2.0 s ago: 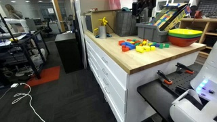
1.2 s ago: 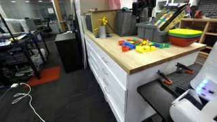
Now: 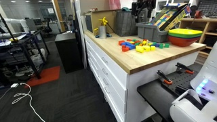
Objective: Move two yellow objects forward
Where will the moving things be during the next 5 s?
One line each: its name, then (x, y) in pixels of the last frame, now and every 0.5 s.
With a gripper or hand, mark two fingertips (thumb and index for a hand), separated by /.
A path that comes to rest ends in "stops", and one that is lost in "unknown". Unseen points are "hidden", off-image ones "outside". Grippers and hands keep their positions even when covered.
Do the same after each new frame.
yellow cylinder block: (140, 50) (140, 50) (140, 50) (140, 50) (140, 50) (140, 50) (140, 50) (141, 45) (147, 31) (146, 26) (143, 28)
human hand: outside outside outside outside outside outside outside outside (44, 117)/(75, 114) (46, 113)/(70, 113) (43, 111)/(65, 112)
gripper: (148, 18)/(137, 22) (145, 23)/(134, 26) (145, 32)/(135, 35) (145, 40)/(135, 42) (145, 45)/(135, 47) (145, 47)/(136, 49) (140, 52)/(137, 52) (140, 48)/(137, 48) (147, 31)/(144, 31) (149, 25)/(146, 26) (143, 28)/(140, 29)

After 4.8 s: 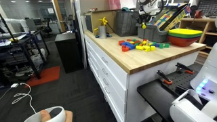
yellow cylinder block: (143, 26) (142, 30) (141, 34) (140, 38) (142, 39) (143, 40) (142, 40) (141, 40) (140, 41) hidden hidden
gripper: (145, 27)/(142, 27) (142, 32)/(139, 33) (142, 35)/(139, 36) (141, 38)/(139, 40) (143, 38)/(139, 41) (143, 37)/(136, 41) (146, 37)/(138, 41) (144, 39)/(136, 42) (144, 43)/(137, 45) (141, 45)/(135, 48) (139, 49)/(136, 51)

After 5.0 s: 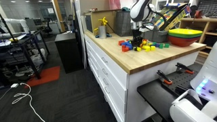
yellow cylinder block: (138, 48) (141, 44) (142, 36) (141, 27) (139, 24) (141, 30) (141, 35) (143, 38) (145, 40) stops
human hand: outside outside outside (11, 113)/(42, 110) (32, 111)/(55, 107) outside outside outside outside outside outside
gripper: (139, 49)/(136, 51) (139, 47)/(137, 48) (143, 35)/(140, 36) (142, 27)/(139, 28) (140, 24)/(137, 26) (142, 29)/(139, 31) (143, 35)/(140, 37) (143, 37)/(139, 39) (145, 33)/(138, 38) (146, 30)/(138, 33) (150, 25)/(140, 28)

